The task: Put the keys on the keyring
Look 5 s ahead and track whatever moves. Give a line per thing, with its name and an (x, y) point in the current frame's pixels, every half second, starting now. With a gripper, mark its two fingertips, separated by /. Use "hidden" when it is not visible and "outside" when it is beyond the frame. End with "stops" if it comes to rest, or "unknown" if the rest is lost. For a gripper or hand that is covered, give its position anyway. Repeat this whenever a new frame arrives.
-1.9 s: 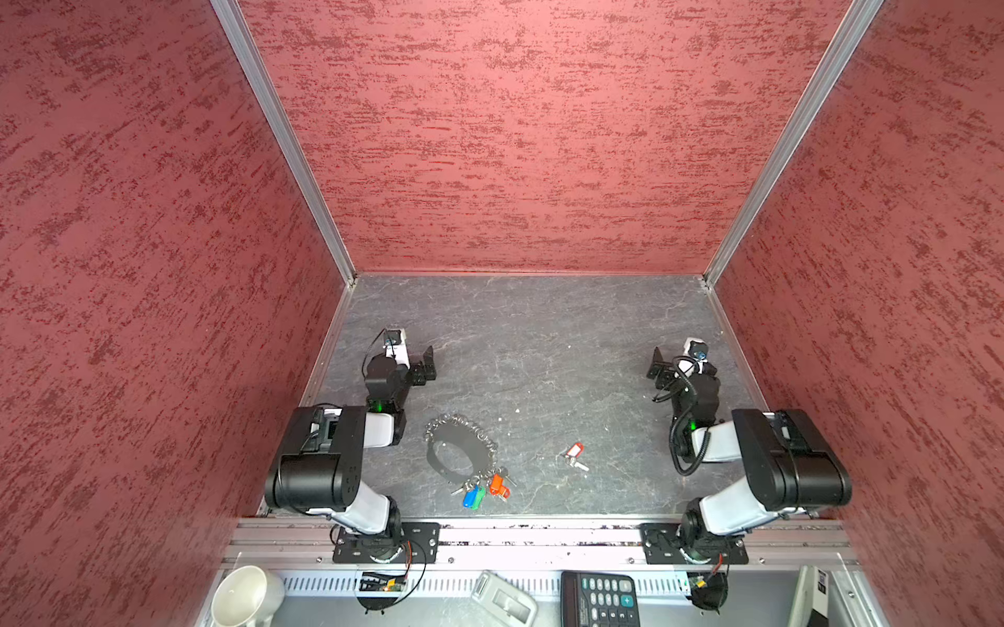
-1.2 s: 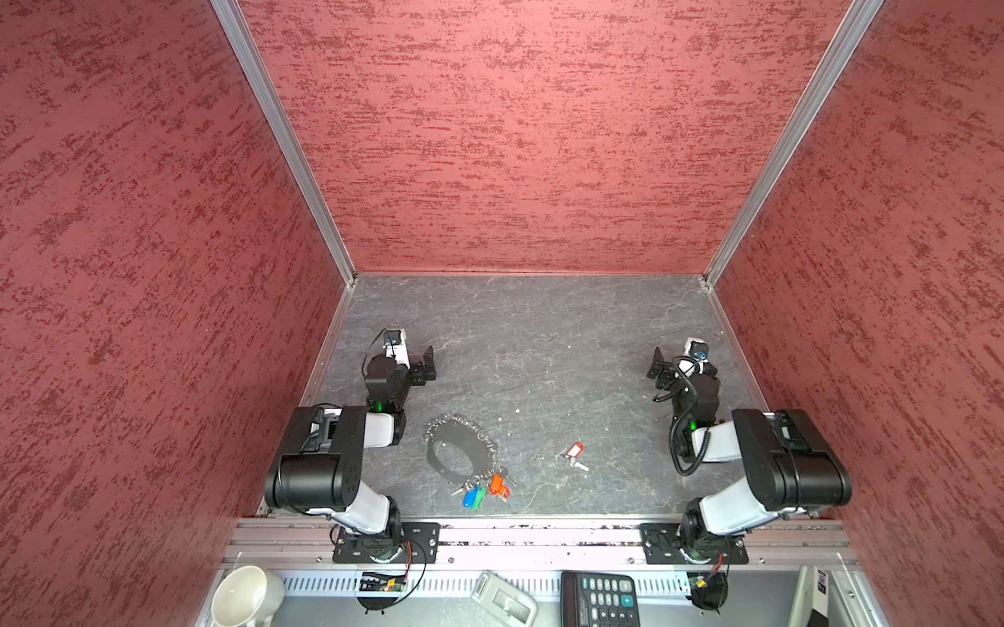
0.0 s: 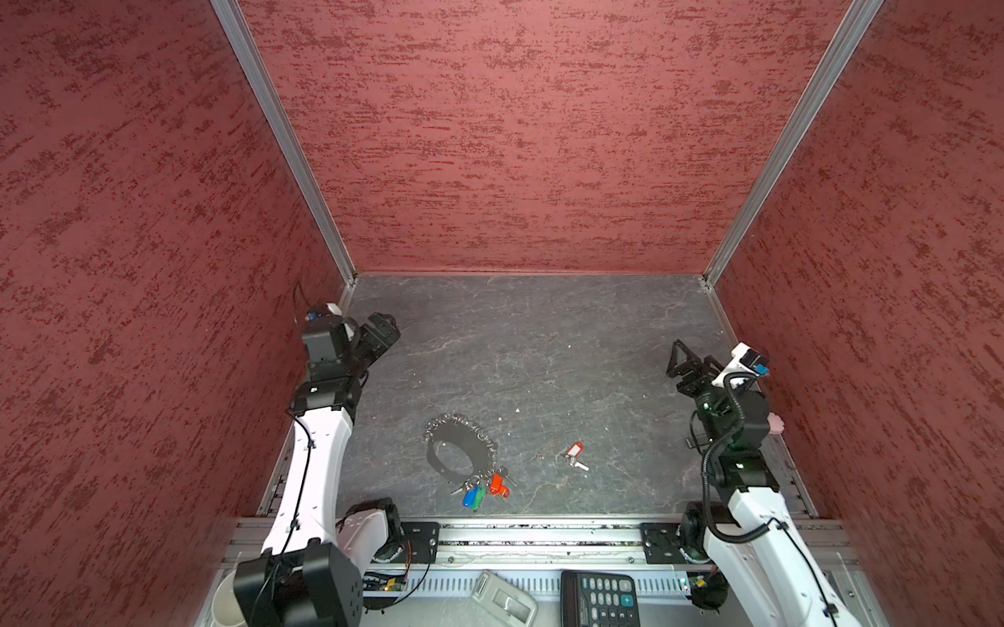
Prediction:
metal keyring disc with tagged keys: (463, 453) (463, 453) (463, 453) (479, 436) (493, 422) stops
robot's left gripper: (365, 345)/(392, 320) (441, 410)/(473, 387) (449, 456)/(483, 432) (475, 433)/(507, 415) (483, 401)/(515, 389) (422, 412)/(450, 391) stops
robot's right gripper: (675, 342)/(704, 358) (632, 364)/(656, 381) (607, 360)/(632, 373) (594, 356)/(620, 369) (571, 375)/(594, 383) (510, 425)/(531, 422) (492, 443)/(503, 441) (502, 445)/(511, 444) stops

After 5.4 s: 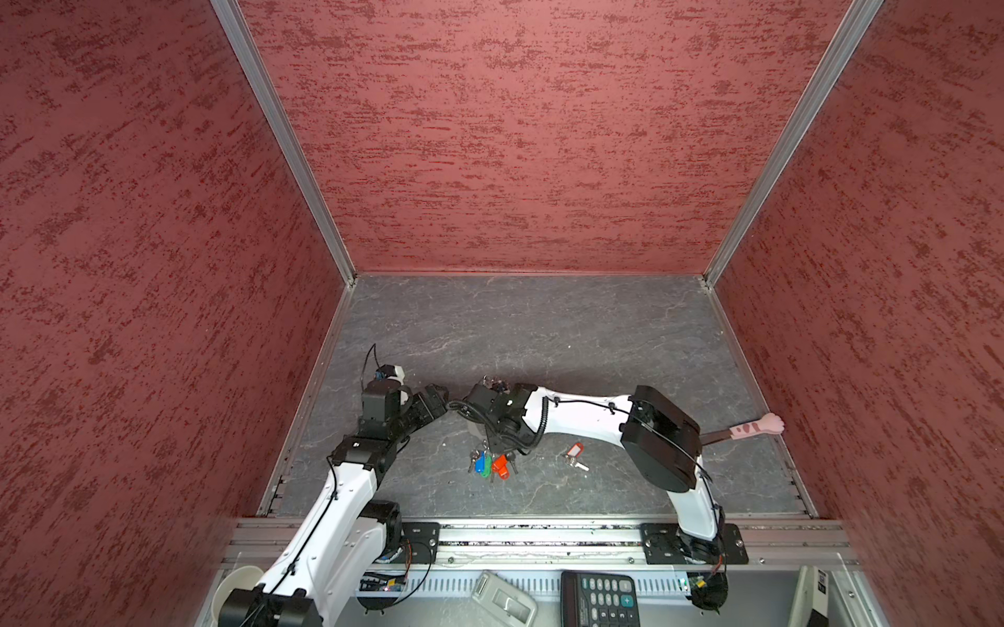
metal keyring disc with tagged keys: (494, 422) (494, 422) (496, 420) (499, 419) (503, 419) (504, 418) (505, 417) (505, 417) (506, 417) (503, 415) (528, 409)
robot's left gripper: (417, 408)/(447, 391) (417, 408)/(447, 391) (418, 408)/(447, 391) (417, 408)/(447, 391) (417, 408)/(447, 391) (417, 408)/(447, 391) (418, 407)/(448, 391) (418, 407)/(448, 390) (418, 407)/(448, 390) (422, 406)/(451, 390) (471, 370)/(496, 368)
robot's right gripper: (504, 442)/(512, 440) (505, 441)/(510, 439) (509, 438)/(511, 437) (513, 434)/(513, 434) (517, 436)/(521, 435) (522, 434)/(522, 434) (524, 431)/(525, 430) (524, 432)/(528, 430) (526, 432)/(527, 432) (524, 420)/(524, 420) (534, 390)/(534, 390)

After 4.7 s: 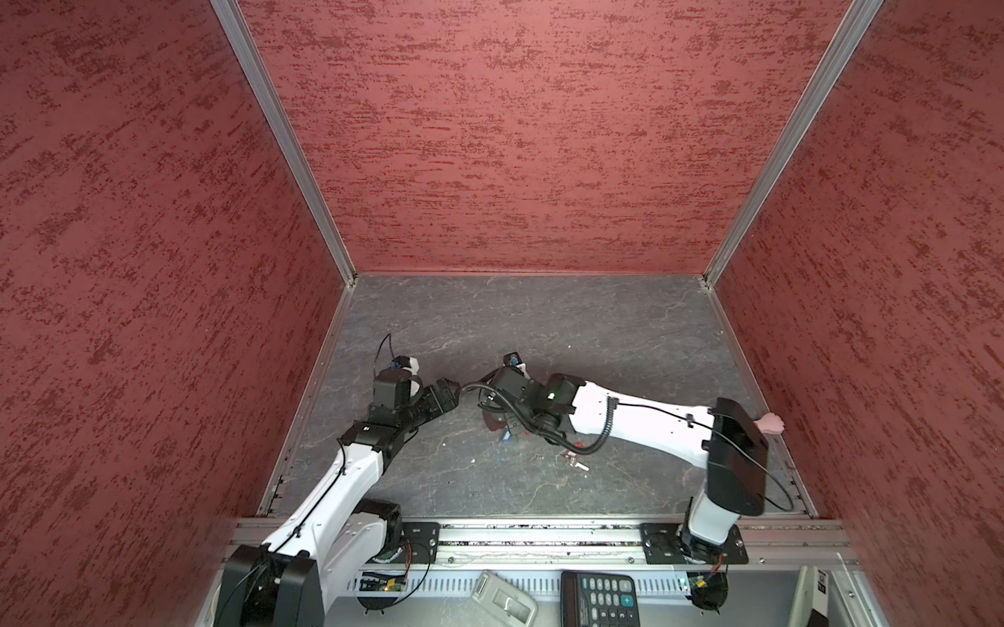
metal keyring disc with tagged keys: (502, 414) (541, 406) (529, 422) (536, 429) (543, 436) (538, 437) (537, 439) (531, 439) (525, 440) (523, 447) (522, 450)
robot's left gripper: (432, 400)/(460, 386) (484, 373)/(507, 377) (514, 394)/(522, 404) (528, 413)/(531, 421) (534, 428)/(536, 435) (537, 427)/(538, 435) (538, 434)/(538, 435) (536, 434)/(536, 434) (537, 435)/(537, 435) (536, 448)/(536, 448) (536, 451)/(536, 451)
robot's right gripper: (522, 406)/(522, 406) (542, 387)/(542, 387) (541, 411)/(541, 411) (543, 424)/(543, 424) (543, 424)/(543, 424) (539, 429)/(539, 429) (537, 428)/(537, 428) (539, 429)/(540, 427) (545, 439)/(547, 432) (543, 448)/(543, 443) (538, 450)/(538, 446)

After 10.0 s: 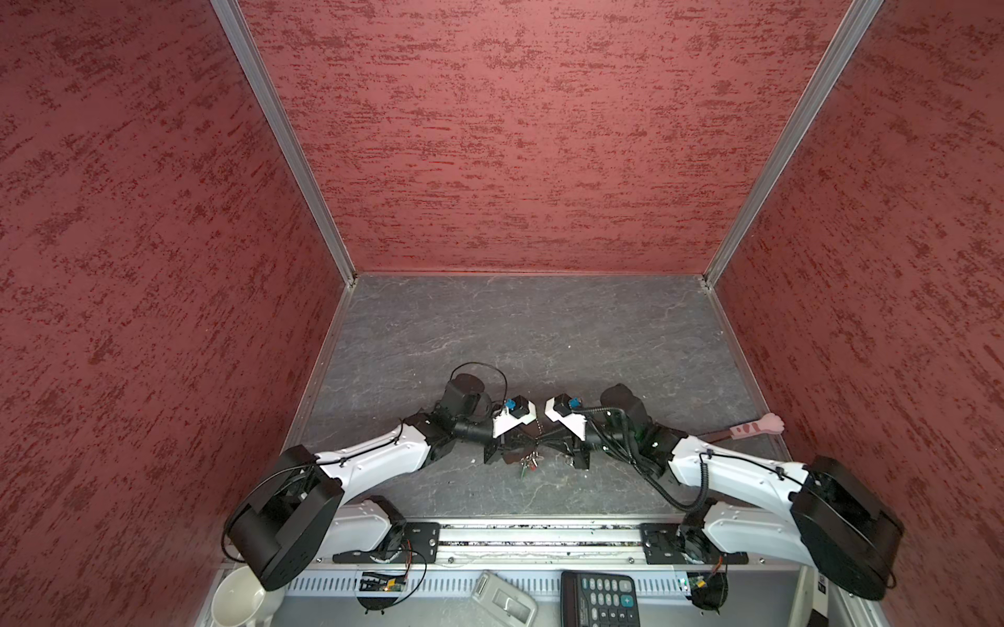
robot's left gripper: (535, 442)/(535, 442) (526, 415)/(529, 427) (524, 411)/(528, 428) (529, 425)/(530, 434) (528, 430)/(528, 434) (528, 433)/(528, 437) (528, 436)/(528, 436) (531, 436)/(531, 436) (530, 445)/(530, 445) stops

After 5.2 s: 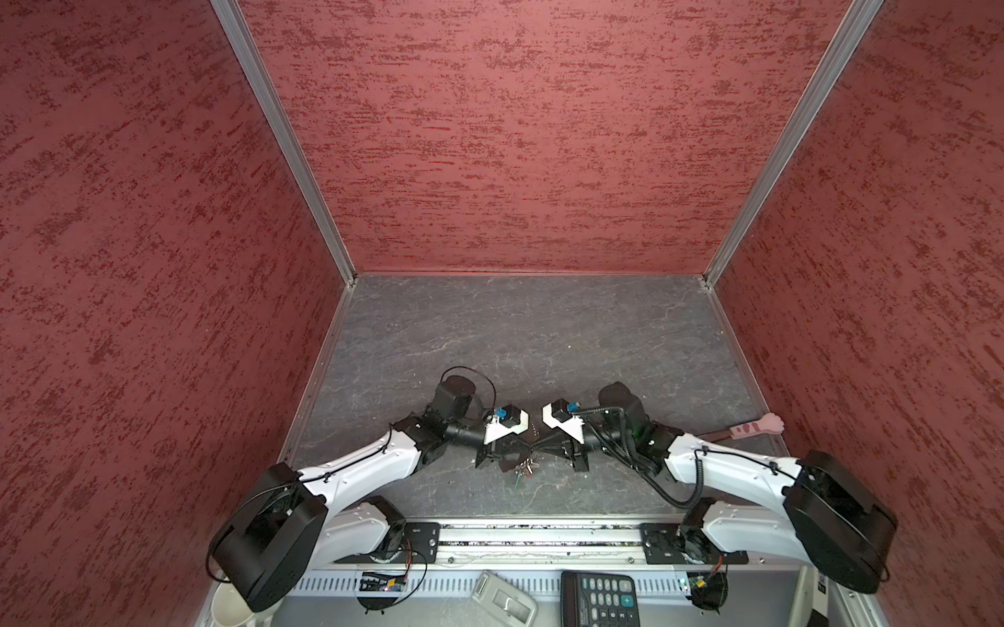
metal keyring disc with tagged keys: (518, 450) (527, 447) (534, 445) (531, 447) (528, 447) (520, 452) (518, 455) (518, 455) (518, 455) (528, 452) (538, 450)

